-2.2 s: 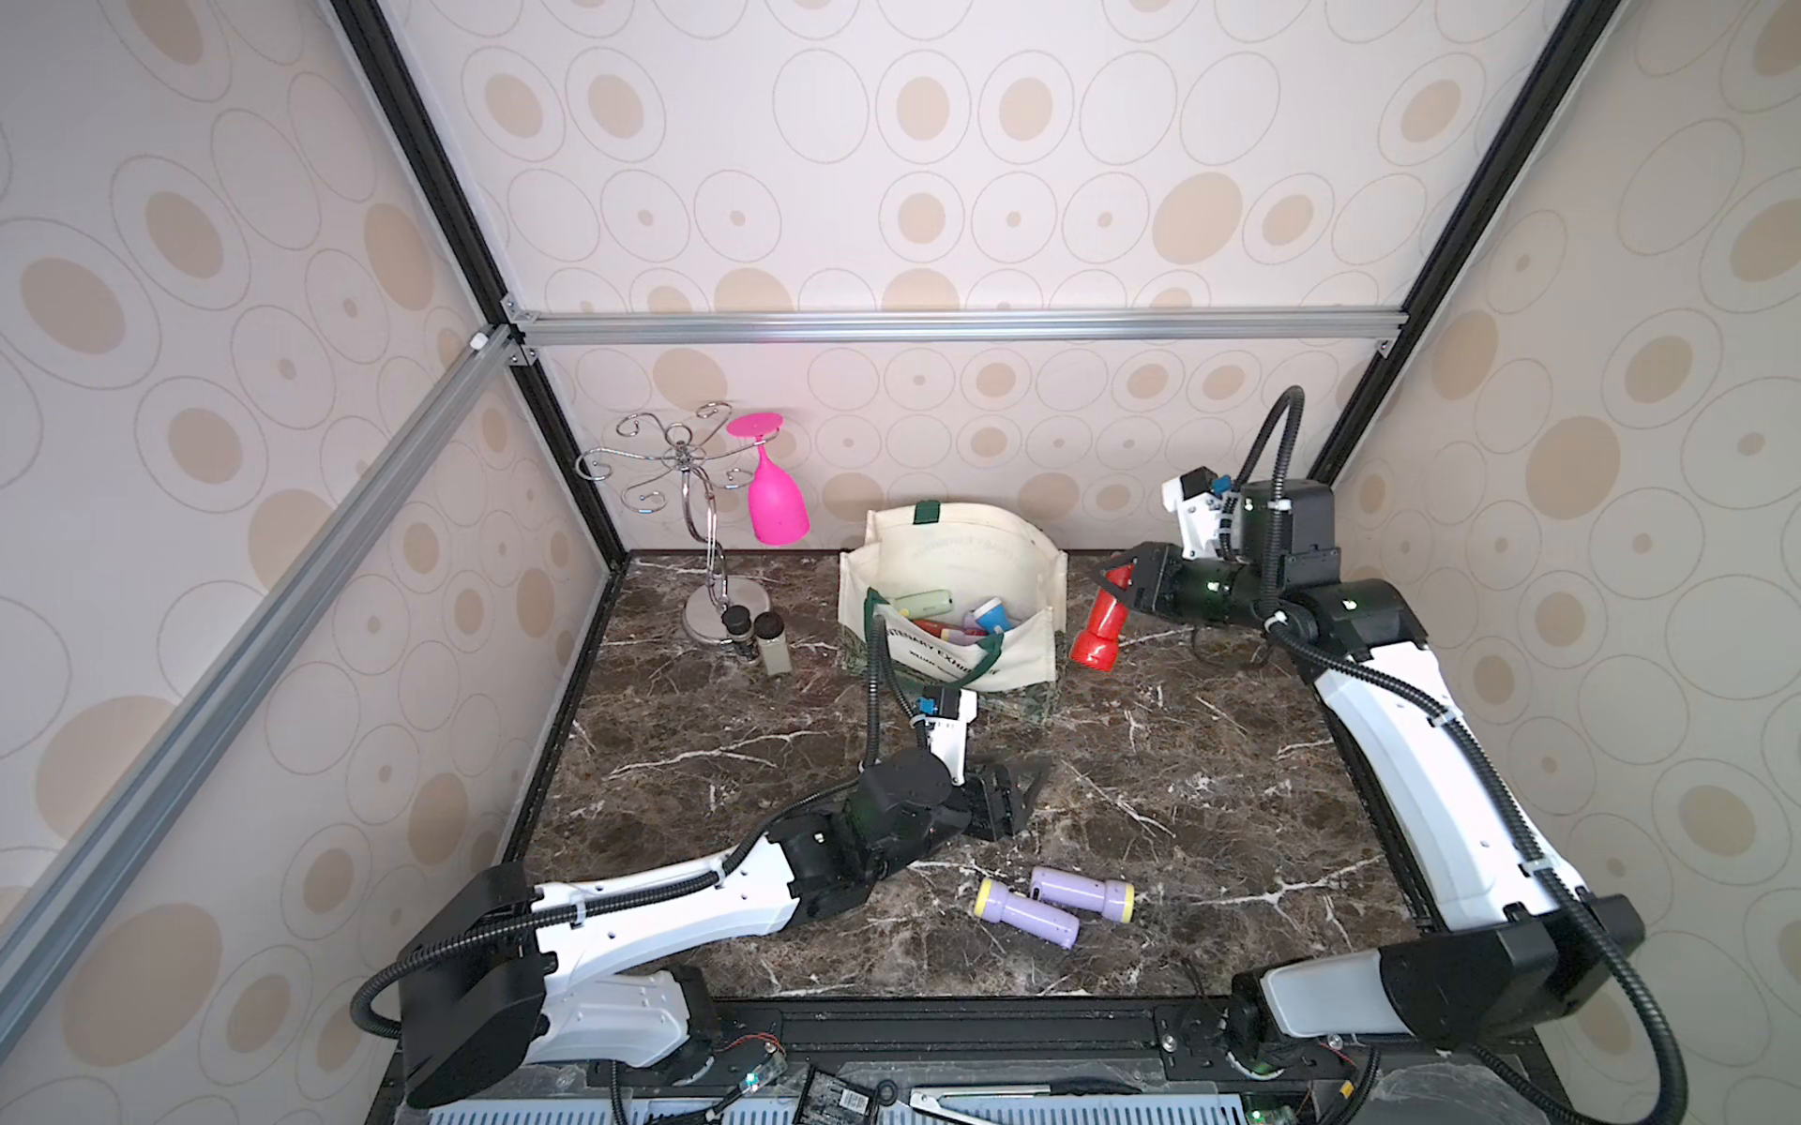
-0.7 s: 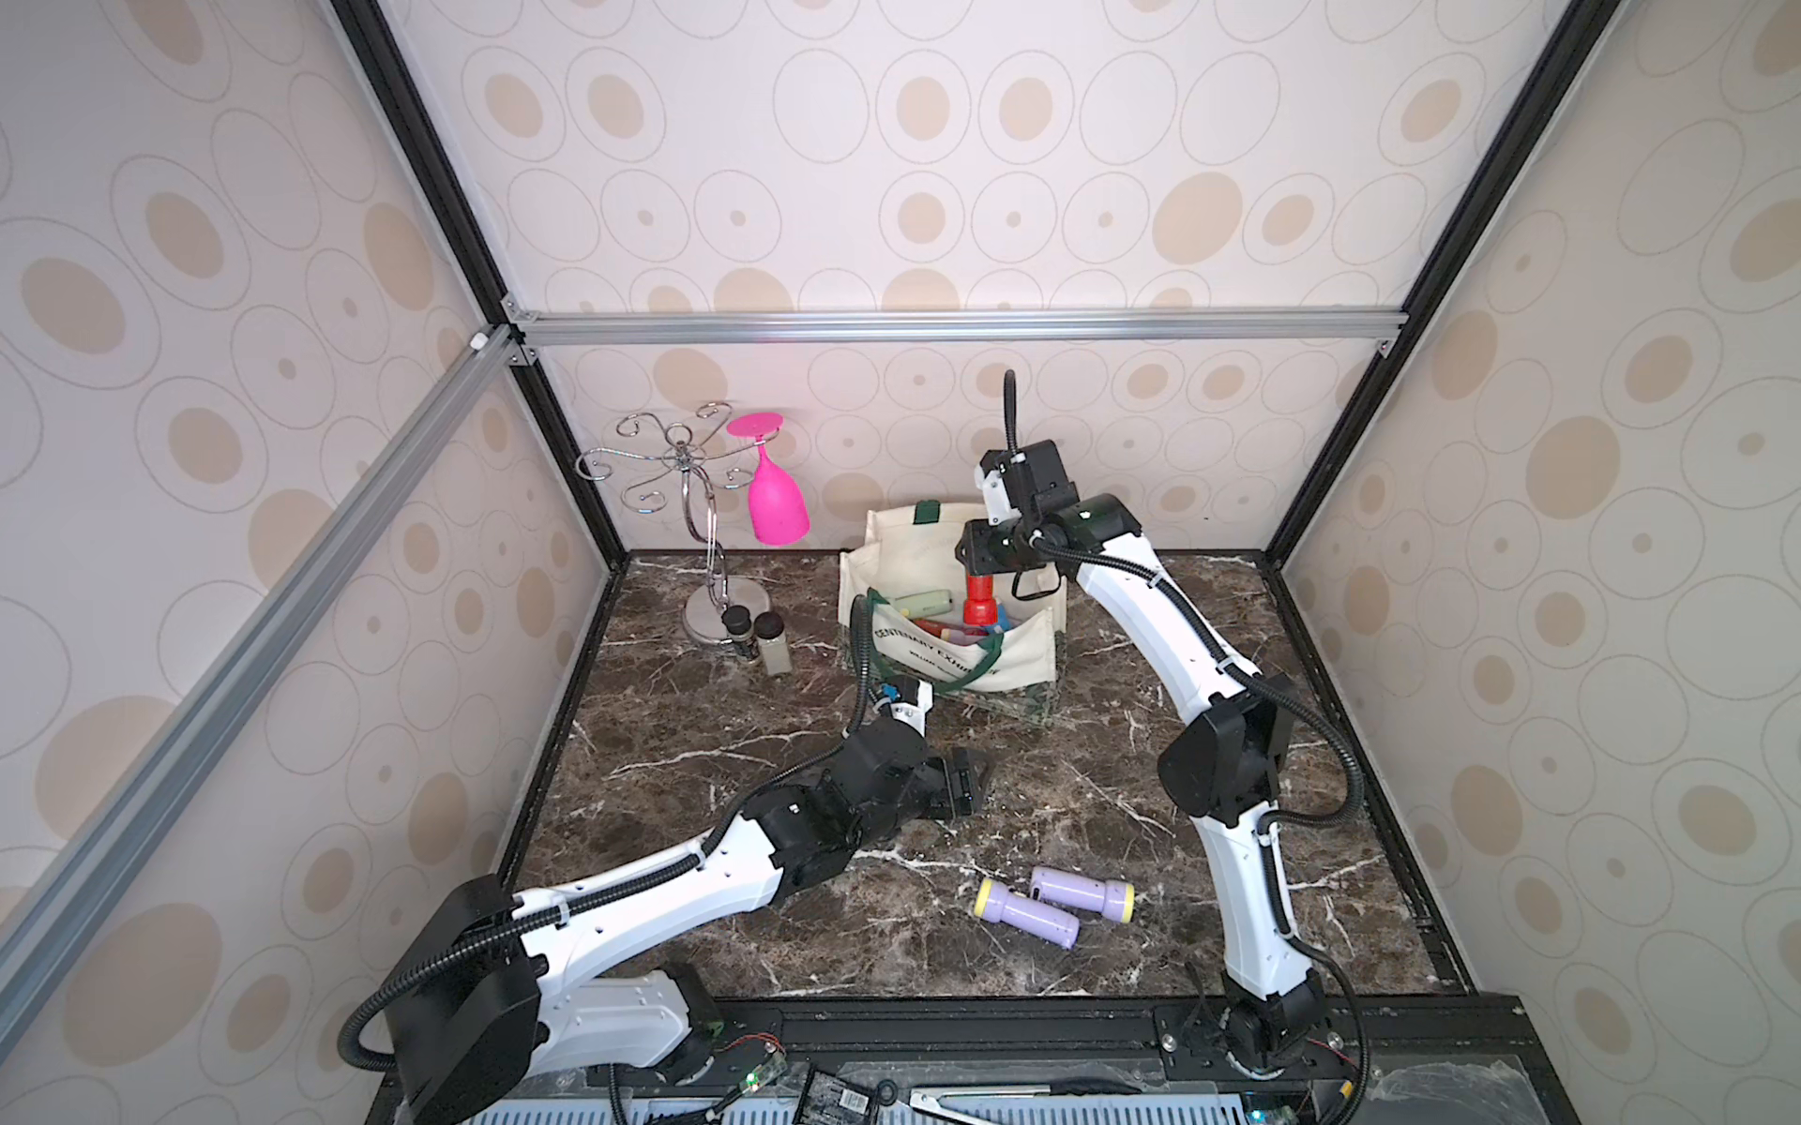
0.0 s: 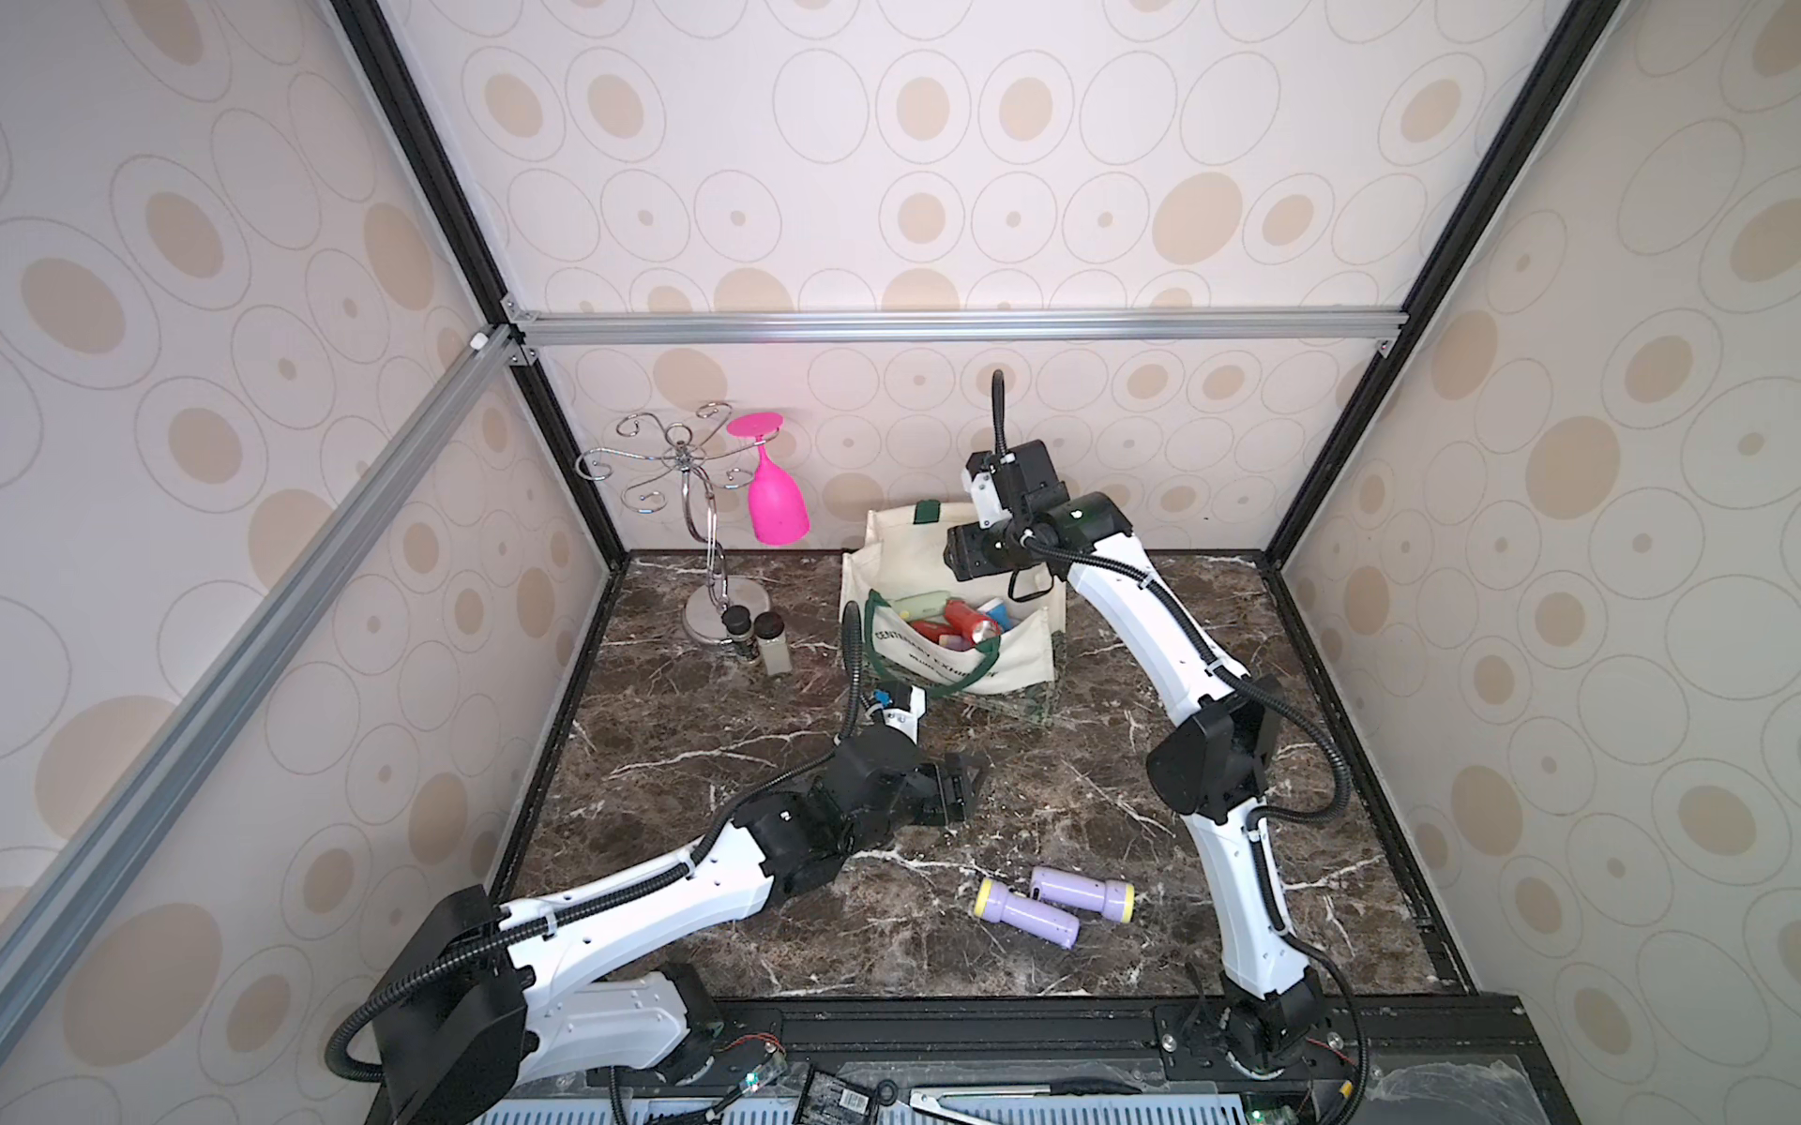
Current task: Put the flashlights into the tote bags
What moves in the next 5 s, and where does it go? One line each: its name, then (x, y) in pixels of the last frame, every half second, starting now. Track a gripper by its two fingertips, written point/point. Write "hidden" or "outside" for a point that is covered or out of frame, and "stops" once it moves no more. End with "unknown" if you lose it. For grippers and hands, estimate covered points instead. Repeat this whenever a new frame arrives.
purple flashlight: (1083, 894) (1083, 894) (1083, 894) (1083, 894) (1083, 894) (1083, 893) (1083, 892) hidden (1064, 799) (1092, 764) (1106, 747)
left gripper: (996, 796)/(982, 759) (1009, 800)/(995, 764) (1036, 872)/(1036, 832) (1083, 920)/(1100, 880) (1089, 918)/(1106, 876) (1090, 913)/(1104, 876) (1090, 895)/(1095, 866) (1093, 863)/(1083, 838) (1082, 826)/(1061, 805) (1100, 788)/(1075, 771) (1114, 776)/(1087, 759)
right gripper: (946, 571)/(954, 537) (965, 558)/(973, 527) (1016, 613)/(1024, 582) (1106, 706)/(1114, 672) (1126, 726)/(1135, 692) (1130, 728)/(1140, 696) (1128, 720)/(1139, 689) (1134, 714)/(1146, 683) (1135, 710)/(1146, 679) (1118, 709)/(1129, 679) (1105, 711)/(1119, 684)

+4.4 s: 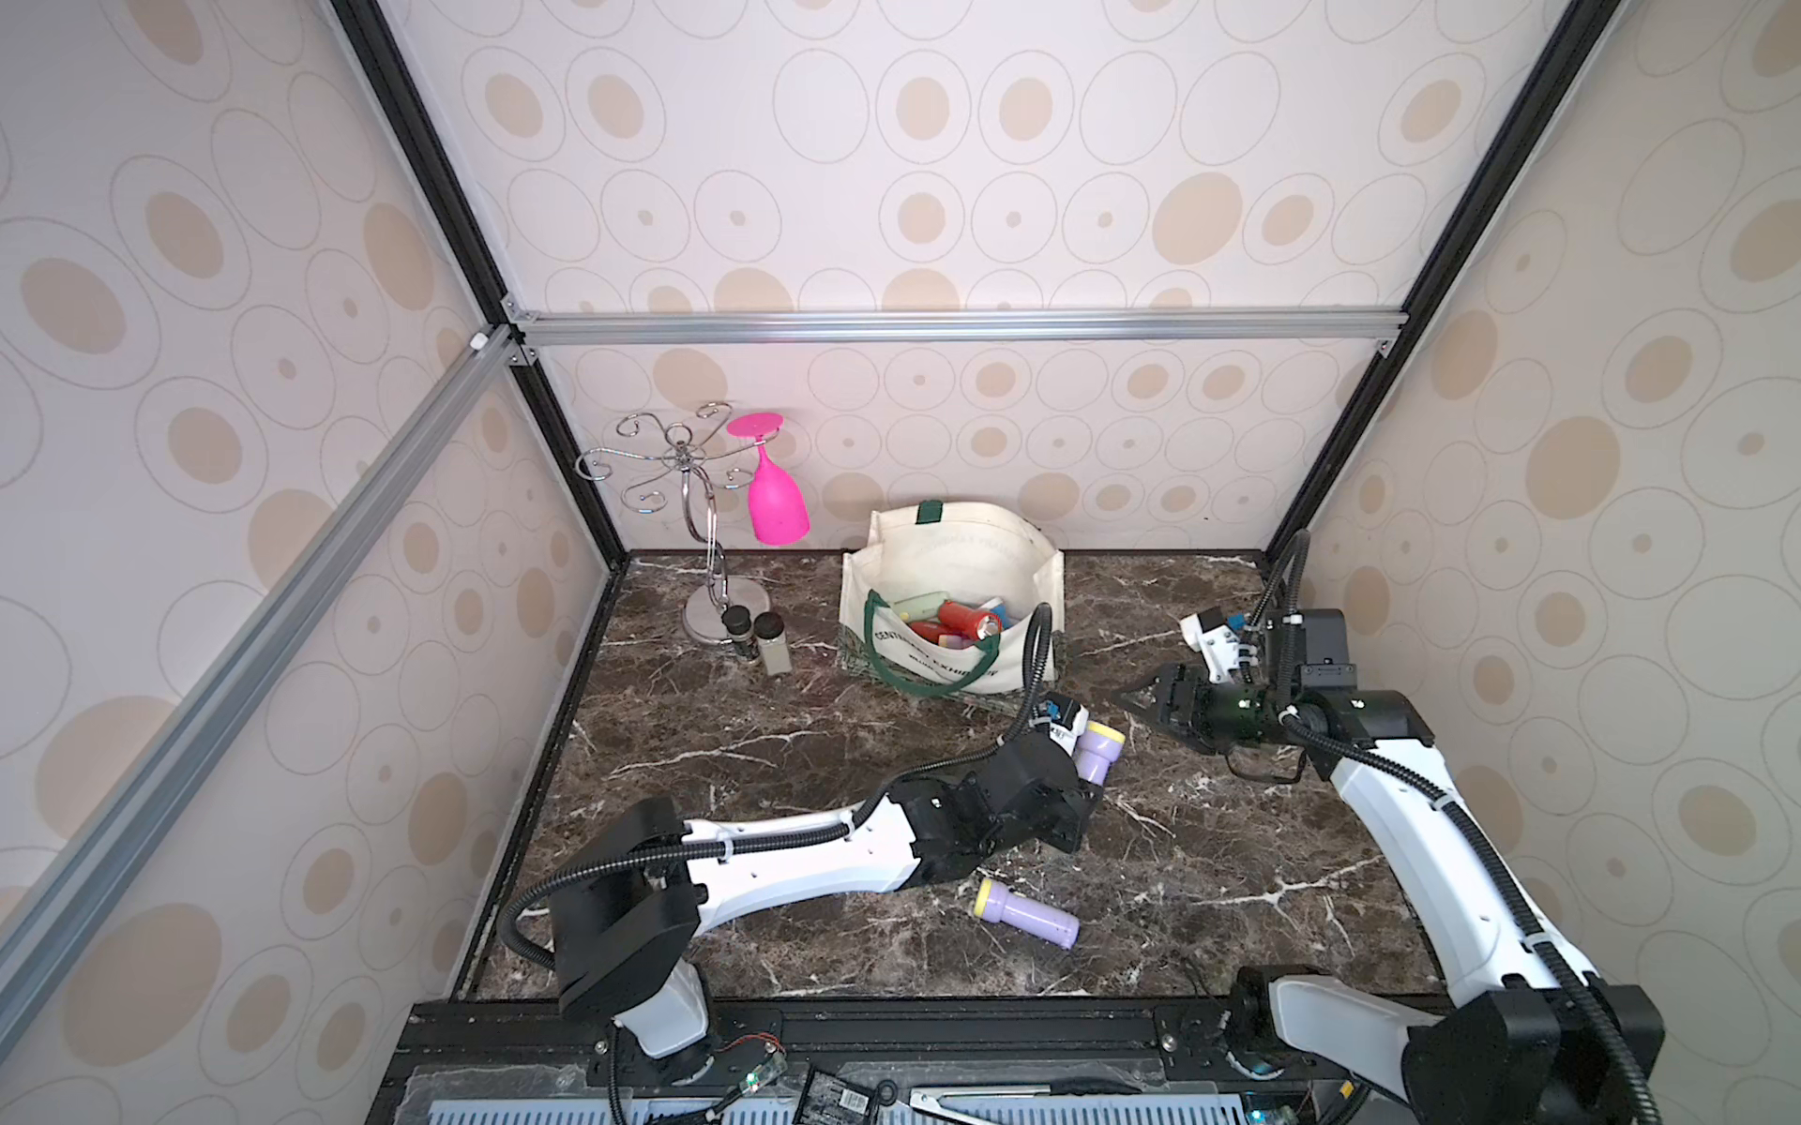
purple flashlight: (1089, 768) (1103, 750) (1112, 738) (1116, 734) (1120, 726) (1076, 652) (1022, 571) (1000, 583) (982, 593) (989, 607) (978, 628)
left gripper: (1098, 790)/(1072, 773) (1112, 778)/(1084, 761) (1122, 773)/(1092, 752) (1126, 780)/(1098, 751) (1114, 792)/(1094, 758) (1070, 828)/(1053, 792) (1047, 858)/(1033, 821) (1039, 861)/(1026, 824) (1033, 863)/(1022, 827) (1033, 863)/(1022, 827) (1019, 870)/(1006, 834)
right gripper: (1120, 709)/(1131, 678) (1108, 711)/(1121, 683) (1102, 710)/(1116, 688) (1105, 706)/(1120, 686) (1106, 690)/(1125, 670) (1056, 609)/(1076, 591) (999, 526)/(1019, 509) (975, 546)/(992, 528) (957, 562)/(971, 543) (948, 561)/(961, 533) (960, 585)/(971, 553)

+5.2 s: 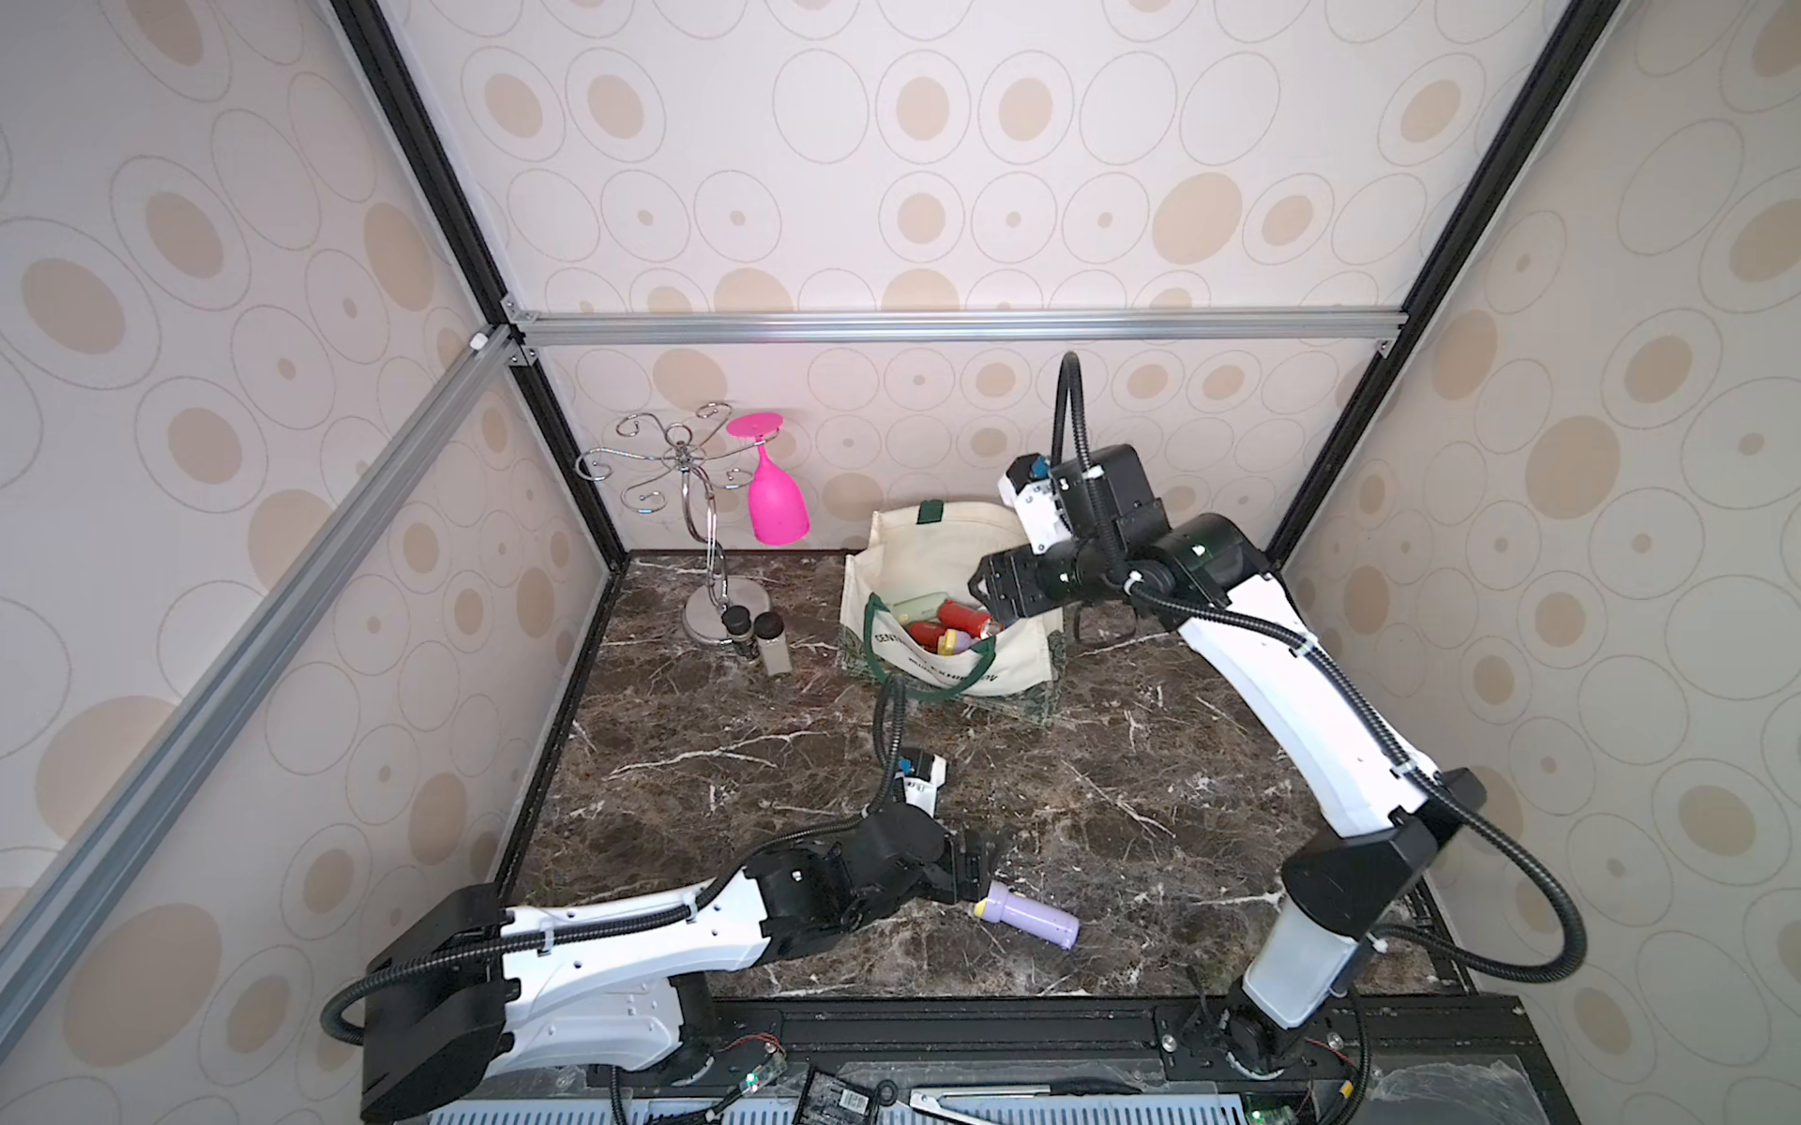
purple flashlight: (1024, 911) (1024, 911) (1024, 911) (1024, 912) (1024, 913) (1018, 891) (990, 791) (982, 638) (969, 567) (961, 562) (954, 577)
left gripper: (1010, 875)/(996, 838) (970, 879)/(956, 840) (939, 890)/(925, 850) (915, 903)/(900, 864) (897, 909)/(883, 870) (903, 905)/(889, 866) (943, 874)/(929, 835) (972, 811)/(958, 775) (974, 757)/(962, 723) (964, 705)/(955, 674) (962, 686)/(954, 655)
right gripper: (971, 602)/(982, 571) (1007, 769)/(1022, 738) (1018, 883)/(1036, 847) (1015, 934)/(1035, 894) (1019, 938)/(1039, 904) (1014, 912)/(1036, 887) (989, 816)/(1012, 794) (972, 663)/(997, 643) (958, 589)/(983, 572) (950, 583)/(975, 568) (943, 593)/(968, 579)

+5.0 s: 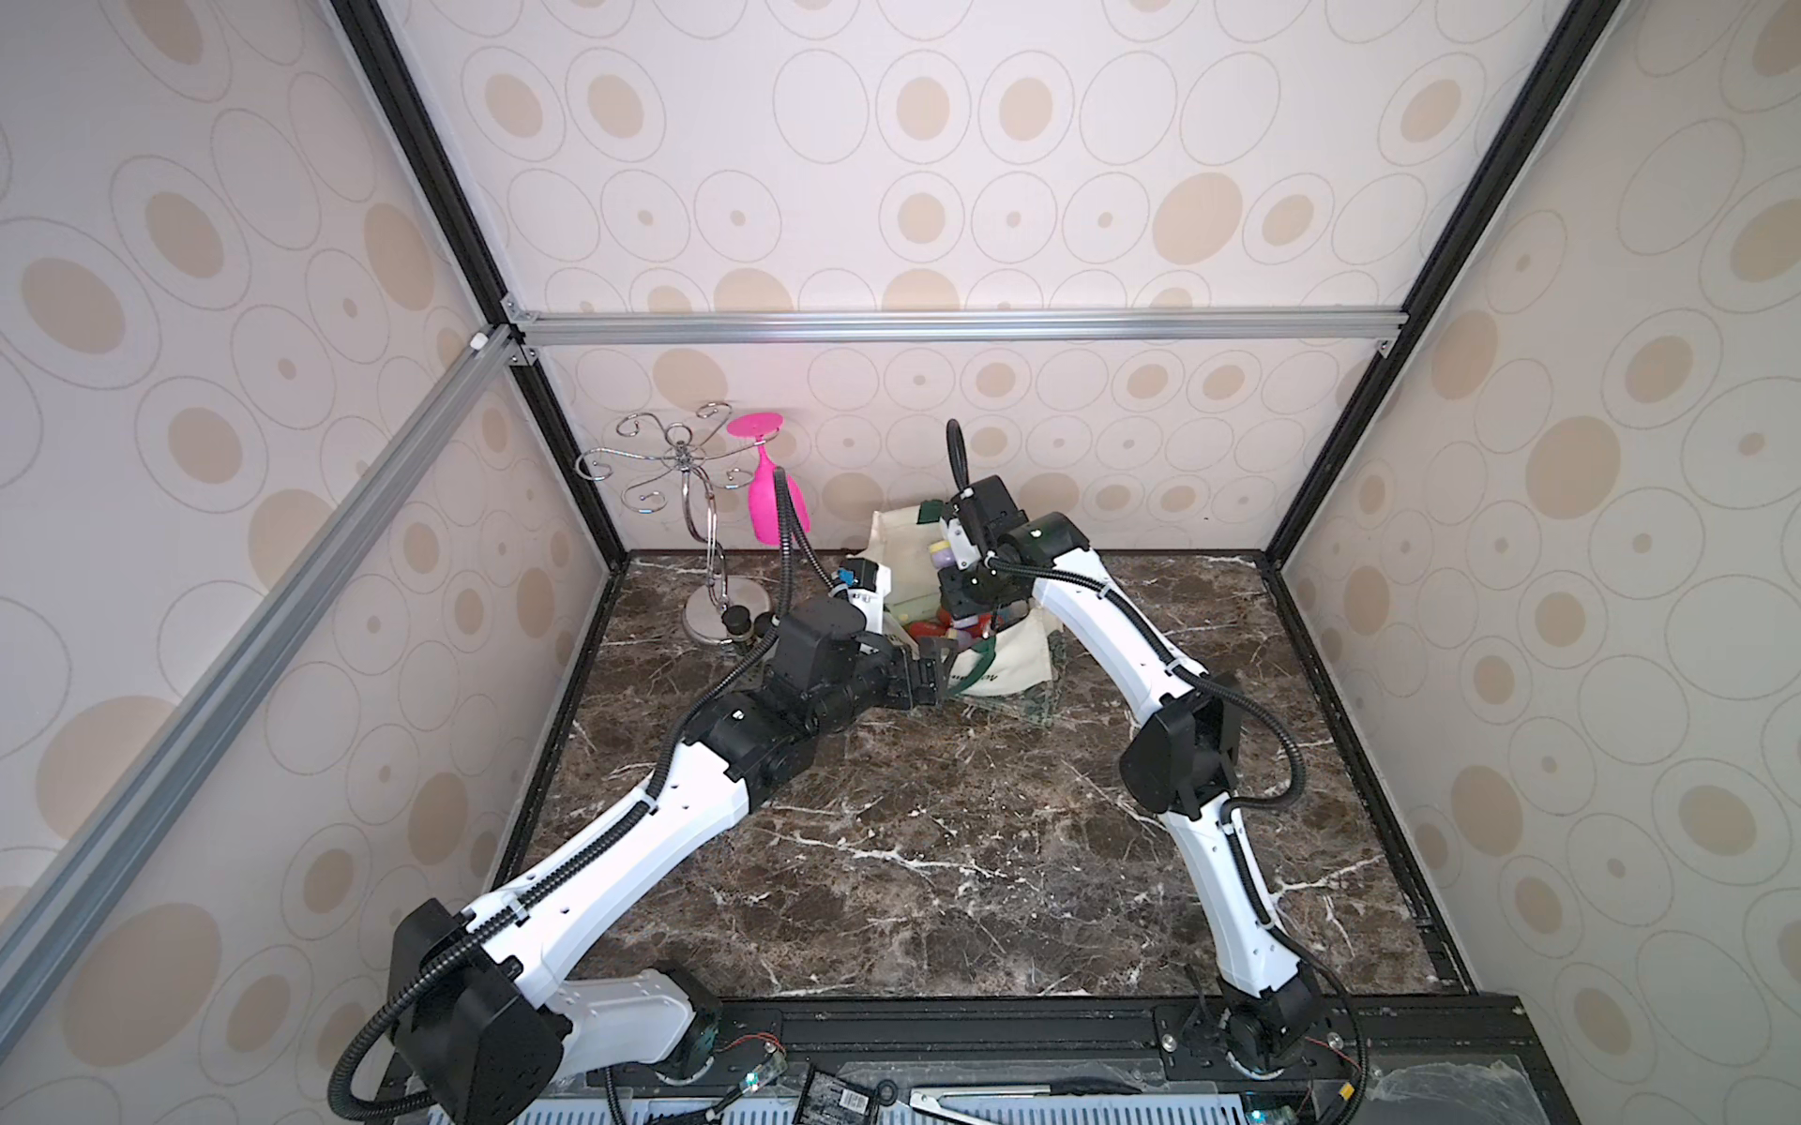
purple flashlight: (954, 577) (931, 600) (911, 613) stops
left gripper: (962, 686)/(954, 655) (944, 679)/(935, 648) (934, 684)/(923, 653) (882, 725)/(866, 692) (842, 755)/(821, 724) (836, 754)/(804, 728) (806, 753)/(760, 735) (764, 751)/(710, 745) (752, 734)/(700, 734) (747, 718)/(696, 718) (746, 714)/(695, 714)
right gripper: (943, 593)/(968, 579) (929, 598)/(961, 575) (949, 551)/(972, 523) (1017, 605)/(1032, 572) (1114, 710)/(1130, 676) (1162, 756)/(1187, 724) (1170, 784)/(1206, 757) (1157, 767)/(1201, 750) (1148, 741)/(1196, 731) (1155, 719)/(1203, 715) (1157, 714)/(1204, 712)

